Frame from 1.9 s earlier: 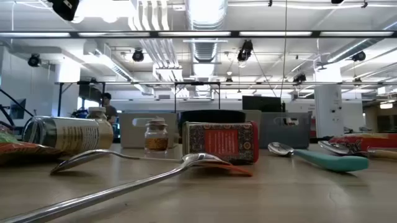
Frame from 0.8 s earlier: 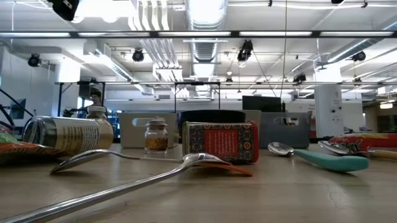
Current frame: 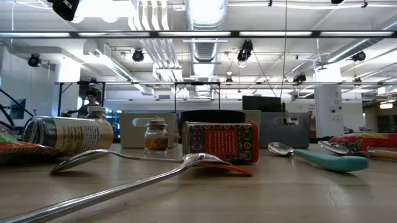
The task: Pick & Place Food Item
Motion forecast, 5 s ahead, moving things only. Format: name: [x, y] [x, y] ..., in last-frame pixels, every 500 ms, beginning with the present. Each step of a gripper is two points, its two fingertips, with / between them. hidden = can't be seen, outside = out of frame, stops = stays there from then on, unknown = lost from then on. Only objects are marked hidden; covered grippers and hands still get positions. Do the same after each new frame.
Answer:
robot's left gripper: outside outside outside [100, 24]/[100, 24] [114, 39]/[114, 39] [112, 53]/[112, 53] [104, 70]/[104, 70] [105, 79]/[105, 79] [102, 83]/[103, 83] [94, 99]/[100, 97] [88, 101]/[107, 99]

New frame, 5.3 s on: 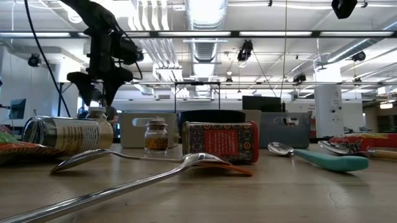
small white-labelled spice jar: [97, 128] [97, 128] [100, 128] [100, 126] [107, 113] [125, 84] [139, 80] [146, 97] [148, 108] [147, 118] [145, 124]
robot's left gripper: [88, 106]/[108, 105] [85, 114]/[101, 114] [94, 115]/[107, 114] [96, 115]/[107, 114] [94, 106]/[105, 104] [110, 75]/[119, 69] [129, 75]/[136, 72] [141, 85]/[148, 82] [144, 97]/[151, 95] [144, 106]/[150, 105] [139, 114]/[145, 113]

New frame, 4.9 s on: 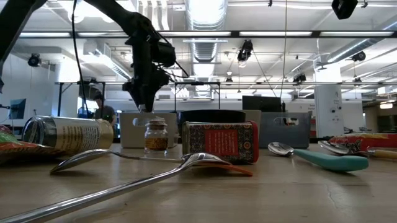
robot's left gripper: [142, 111]/[148, 110] [136, 117]/[145, 116] [136, 111]/[148, 110] [121, 84]/[130, 77] [78, 91]/[80, 83] [53, 119]/[60, 116] [69, 132]/[74, 131] [69, 136]/[76, 136] [65, 148]/[70, 151] [67, 149]/[68, 149] [83, 103]/[84, 103]

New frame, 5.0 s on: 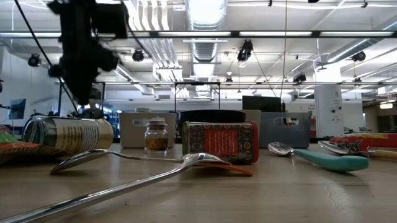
grey plastic utensil: [68, 99] [129, 80] [184, 64] [207, 70] [217, 90] [220, 107] [215, 110] hidden hidden hidden hidden
robot's left gripper: [83, 103]/[84, 103] [144, 59]/[144, 59] [190, 67]/[190, 67] [213, 68]/[212, 68] [220, 88]/[219, 89] [223, 107]/[222, 108] [219, 109]/[217, 110] [210, 123]/[208, 124] [207, 125]/[205, 126] stops

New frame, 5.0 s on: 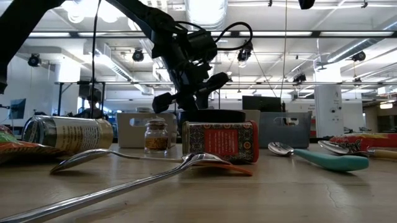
small white-labelled spice jar: [143, 126] [140, 123] [135, 116] [135, 118] stops
robot's left gripper: [207, 126]/[205, 127] [210, 125]/[207, 126] [216, 122]/[208, 126] [216, 122]/[208, 126] [215, 116]/[208, 120] [215, 105]/[209, 108] [192, 79]/[194, 76] [127, 67]/[133, 62] [66, 94]/[72, 93] [52, 100]/[71, 90] [50, 130]/[79, 119]

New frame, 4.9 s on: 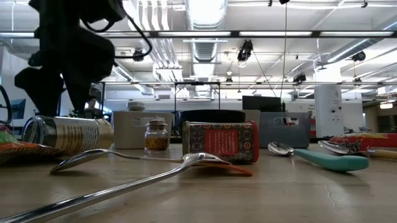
large spice jar with metal lid: [68, 135] [68, 135] [68, 135] [68, 135] [68, 135] [68, 135] [67, 132] [90, 102] [146, 35] [157, 14] [168, 1]
robot's left gripper: [51, 124]/[79, 112] [56, 138]/[84, 128] [54, 147]/[82, 141] [67, 143]/[96, 137] [87, 141]/[113, 136] [87, 142]/[110, 136] [94, 141]/[108, 135] [111, 114]/[126, 102] [159, 35]/[169, 17] [165, 13]/outside outside

